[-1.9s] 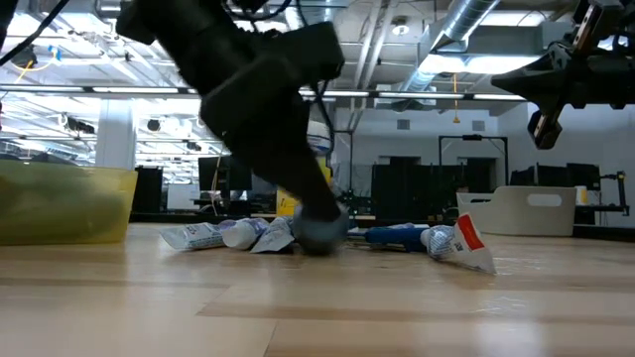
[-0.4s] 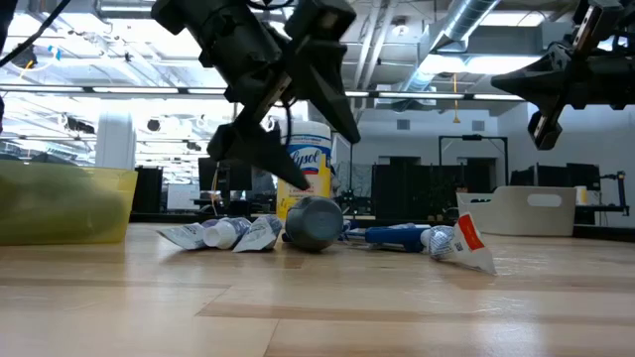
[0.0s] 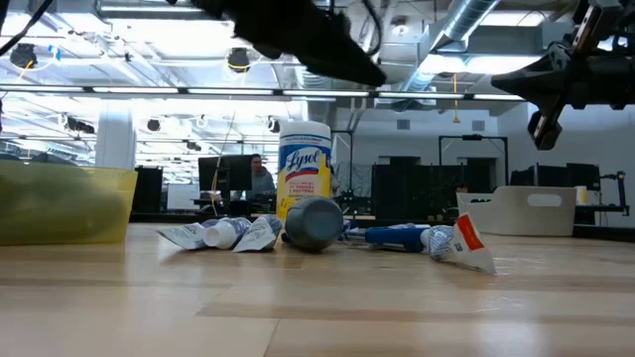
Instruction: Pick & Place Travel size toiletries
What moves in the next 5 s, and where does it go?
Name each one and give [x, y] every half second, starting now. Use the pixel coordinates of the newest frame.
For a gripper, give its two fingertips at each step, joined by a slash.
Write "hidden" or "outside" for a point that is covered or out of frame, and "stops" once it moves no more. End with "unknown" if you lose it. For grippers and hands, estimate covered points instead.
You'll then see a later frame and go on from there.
gray bottle: [313, 223] [313, 223] [313, 223] [283, 222] [279, 222] [280, 222] [279, 222] [279, 222] [282, 217] [285, 212] [304, 179]
small toothpaste tube: [190, 235] [190, 235] [190, 235] [174, 235] [170, 235] [170, 235] [171, 234] [172, 234] [162, 234] [148, 235] [140, 235]
small toothpaste tube: [228, 233] [228, 233] [228, 233] [210, 232] [208, 233] [209, 233] [210, 232] [210, 232] [200, 232] [187, 231] [180, 231]
small toothpaste tube: [260, 234] [260, 234] [260, 234] [239, 235] [241, 235] [244, 235] [245, 234] [247, 234] [239, 233] [229, 233] [215, 231]
robot's left gripper: [383, 85]/[364, 68] [385, 112]/[346, 103] [378, 187]/[317, 193] [338, 233]/[273, 242] [332, 240]/[283, 251] [336, 176]/[337, 162] [329, 191]/[298, 192] [318, 201]/[269, 204] [312, 232]/[264, 238] [305, 237]/[268, 242] [333, 198]/[306, 201]

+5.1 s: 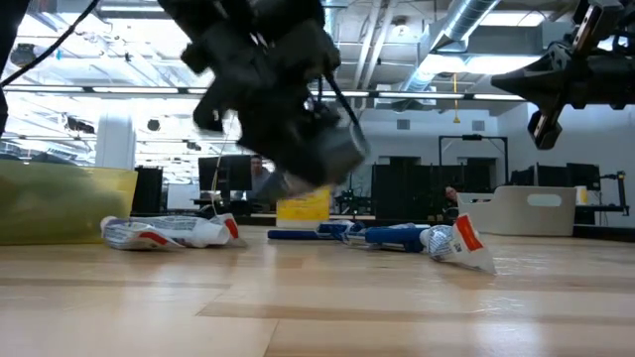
gray bottle: [313, 165] [257, 64] [83, 53] [14, 115] [22, 144] [13, 148] [6, 152] stops
robot's left gripper: [343, 179]/[324, 179] [278, 88]/[282, 69] [106, 88]/[114, 71] [5, 140]/[9, 139] [14, 173]/[22, 173] [3, 168]/[14, 164] [99, 93]/[117, 55] [214, 49]/outside [301, 144]/[323, 129] [299, 215]/[316, 221] [299, 243]/[308, 250]

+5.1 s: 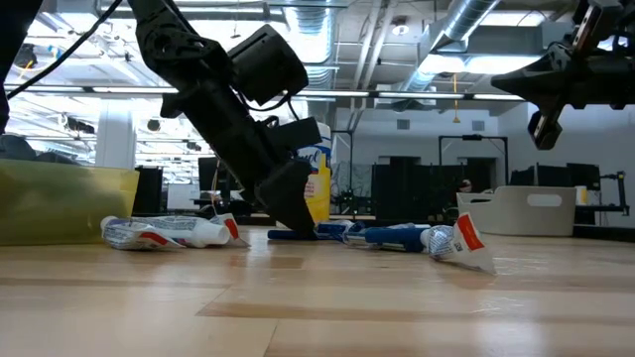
blue disposable razor: [312, 234] [287, 149] [263, 64] hidden hidden hidden hidden hidden hidden hidden hidden
robot's left gripper: [301, 243]/[307, 247] [304, 240]/[305, 241] [294, 101]/[295, 100] outside outside outside outside outside [305, 22]/outside [355, 141]/[372, 125] [342, 202]/[362, 199]

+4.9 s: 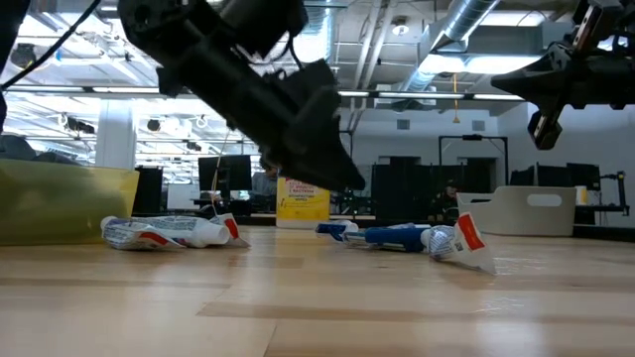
small toothpaste tube: [459, 244] [459, 244] [462, 245] [469, 246] [475, 247] stops
blue disposable razor: [361, 233] [361, 233] [369, 233] [377, 202] [378, 159] [362, 111] [280, 29] hidden hidden hidden hidden
blue disposable razor: [401, 237] [401, 237] [403, 238] [413, 223] [410, 214] [358, 239] stops
blue disposable razor: [387, 239] [387, 239] [390, 239] [400, 216] [395, 201] [334, 233] stops
blue disposable razor: [427, 242] [427, 242] [428, 242] [434, 233] [437, 228] [429, 243] stops
robot's left gripper: [345, 189]/[364, 185] [333, 237]/[354, 237] [337, 238]/[347, 238] [342, 233]/[346, 232] [345, 165]/[348, 163] [329, 119]/[332, 117] [296, 61]/[295, 52] outside outside outside outside

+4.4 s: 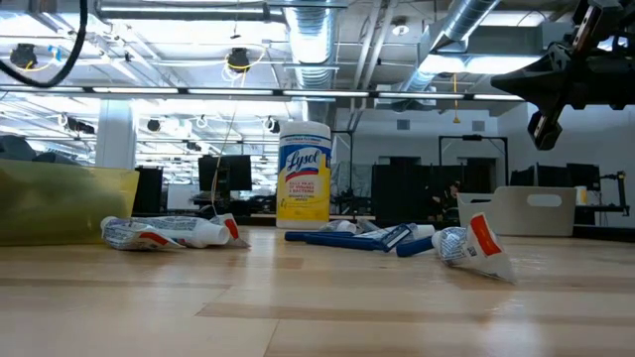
robot's left gripper: outside outside outside outside outside outside [342, 53]/[340, 24] [389, 158]/[386, 153] [367, 227]/[355, 227] [349, 246]/[339, 250] [345, 249]/[342, 250]

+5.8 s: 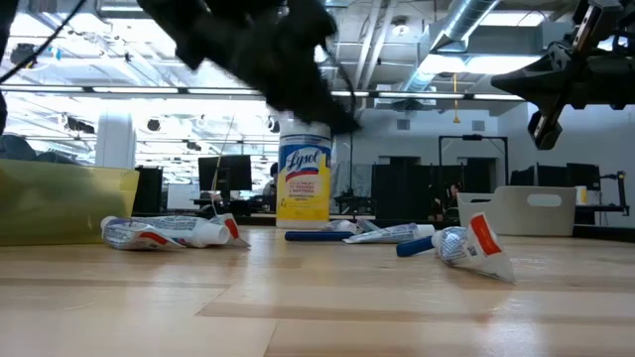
blue disposable razor: [332, 120] [226, 30] hidden hidden hidden hidden hidden hidden hidden hidden hidden
robot's left gripper: [363, 129]/[362, 128] outside outside outside outside outside outside [303, 108]/[321, 99] [317, 210]/[338, 212] [318, 238]/[338, 242] [325, 246]/[326, 247]

